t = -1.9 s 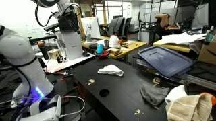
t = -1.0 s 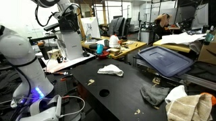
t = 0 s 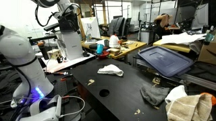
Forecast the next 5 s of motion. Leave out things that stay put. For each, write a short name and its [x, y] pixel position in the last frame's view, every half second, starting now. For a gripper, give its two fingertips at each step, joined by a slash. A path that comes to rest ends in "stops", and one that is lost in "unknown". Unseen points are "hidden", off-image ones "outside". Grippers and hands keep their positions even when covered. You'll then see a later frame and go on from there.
gripper: [80, 33]/[76, 31] [81, 35]/[78, 32] [84, 39]/[83, 36] [87, 44]/[87, 41] [91, 50]/[93, 47] [99, 54]/[100, 50] [105, 58]/[105, 54] [106, 59]/[106, 55] [103, 62]/[103, 58] [101, 67]/[100, 63] [100, 71]/[99, 68]

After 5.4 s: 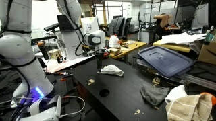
white cloth: [111, 70] [111, 70] [111, 70] [111, 70] [111, 70] [112, 70] [111, 69] [104, 66] [95, 61] [100, 57] [103, 54]
gripper: [100, 72]/[99, 69] [101, 74]/[99, 71] [102, 69]/[100, 66] [102, 71]/[100, 68] [101, 73]/[99, 71] [101, 74]/[100, 73] [101, 68]/[101, 68] [96, 53]/[96, 53] [92, 46]/[92, 46] [97, 42]/[97, 42] [100, 37]/[100, 37]

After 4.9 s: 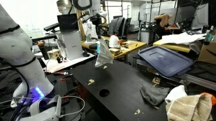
white cloth: [103, 54] [103, 52] [104, 50] [105, 56] [106, 62] [108, 68] [112, 70] [119, 73] [122, 74] stops
gripper: [100, 38]/[100, 38] [100, 35]/[100, 35] [99, 32]/[99, 32] [98, 34]/[98, 33] [102, 43]/[103, 43] [109, 50]/[110, 50] [117, 53]/[118, 53] [123, 55]/[125, 53] [123, 47]/[127, 43] [116, 47]/[118, 43] [113, 57]/[117, 53]

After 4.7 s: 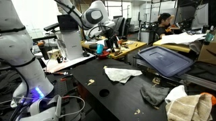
white cloth: [122, 74] [122, 74] [122, 74] [122, 74] [122, 74] [122, 74] [122, 75] [122, 75] [120, 72] [115, 68] [114, 68]
gripper: [114, 51]/[118, 47] [110, 63]/[115, 59] [109, 74]/[112, 68] [109, 81]/[112, 75] [112, 81]/[114, 75] [114, 82]/[115, 76] [115, 82]/[116, 80] [116, 77]/[116, 77] [117, 62]/[117, 62] [111, 52]/[111, 52] [111, 47]/[111, 47]

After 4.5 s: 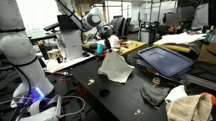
white cloth: [115, 68] [114, 68] [113, 69] [113, 69] [113, 69] [113, 69] [113, 69] [113, 69] [114, 68] [115, 65] [116, 62]
gripper: [111, 52]/[111, 52] [111, 47]/[111, 47] [115, 45]/[112, 45] [113, 52]/[111, 51] [114, 61]/[115, 56] [119, 64]/[121, 59] [119, 68]/[121, 62] [118, 68]/[120, 63] [116, 68]/[117, 66] [120, 64]/[120, 63] [117, 47]/[117, 47]

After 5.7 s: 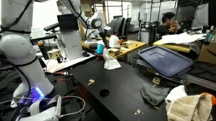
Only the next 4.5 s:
white cloth: [110, 62] [111, 62] [112, 63] [112, 63] [112, 63] [112, 63] [113, 63] [114, 64] [117, 68] [120, 76]
gripper: [106, 47]/[106, 46] [112, 48]/[110, 45] [117, 57]/[118, 55] [117, 64]/[118, 64] [116, 62]/[116, 61] [116, 65]/[116, 65] [118, 67]/[118, 67] [119, 68]/[119, 68] [123, 73]/[123, 73] [126, 85]/[126, 85]

